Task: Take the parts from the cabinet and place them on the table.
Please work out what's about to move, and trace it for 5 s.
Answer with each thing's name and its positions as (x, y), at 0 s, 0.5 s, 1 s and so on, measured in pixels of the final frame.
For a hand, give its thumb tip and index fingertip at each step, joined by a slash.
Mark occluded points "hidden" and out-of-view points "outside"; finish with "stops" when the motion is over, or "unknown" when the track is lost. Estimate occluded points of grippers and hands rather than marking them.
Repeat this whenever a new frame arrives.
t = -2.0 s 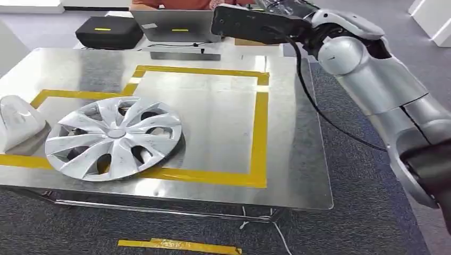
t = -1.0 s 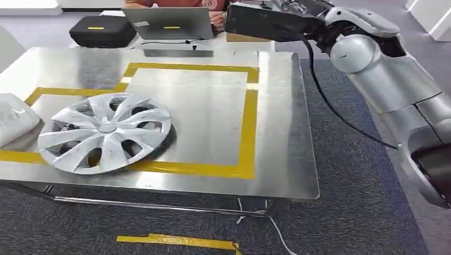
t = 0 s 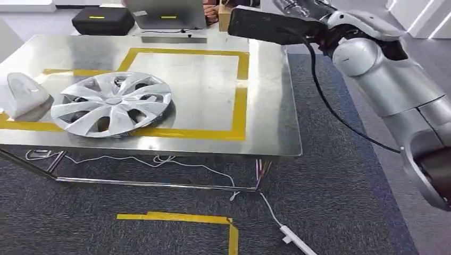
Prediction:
right robot hand: outside outside (340, 72)/(326, 56) (354, 153)/(345, 135) outside outside outside outside outside outside outside

